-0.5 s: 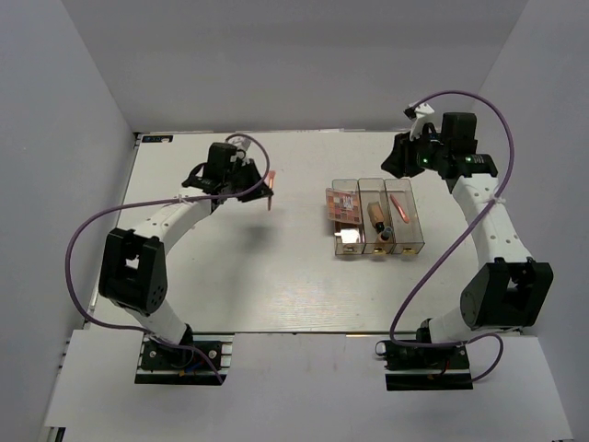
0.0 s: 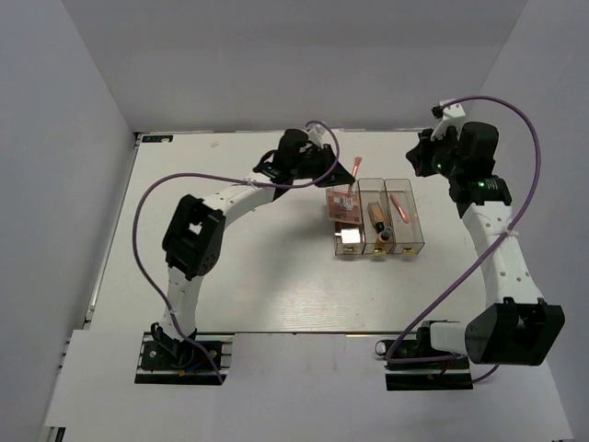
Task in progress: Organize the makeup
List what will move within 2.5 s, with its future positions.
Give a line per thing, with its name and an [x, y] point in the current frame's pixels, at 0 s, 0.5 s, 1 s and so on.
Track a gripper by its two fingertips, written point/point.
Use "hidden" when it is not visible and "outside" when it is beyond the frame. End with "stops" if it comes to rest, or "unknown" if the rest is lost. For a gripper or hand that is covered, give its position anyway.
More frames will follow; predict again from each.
pink makeup brush: [353, 175] [371, 183] [389, 192] [398, 201] [401, 213] [403, 225]
robot's left gripper: [352, 181]/[354, 180] [391, 189]/[392, 188] [398, 199]/[399, 198] [398, 201]/[400, 200] [396, 210]/[401, 205] [395, 209]/[401, 204]
robot's right gripper: [409, 154]/[409, 154] [419, 157]/[419, 157] [424, 157]/[424, 157] stops

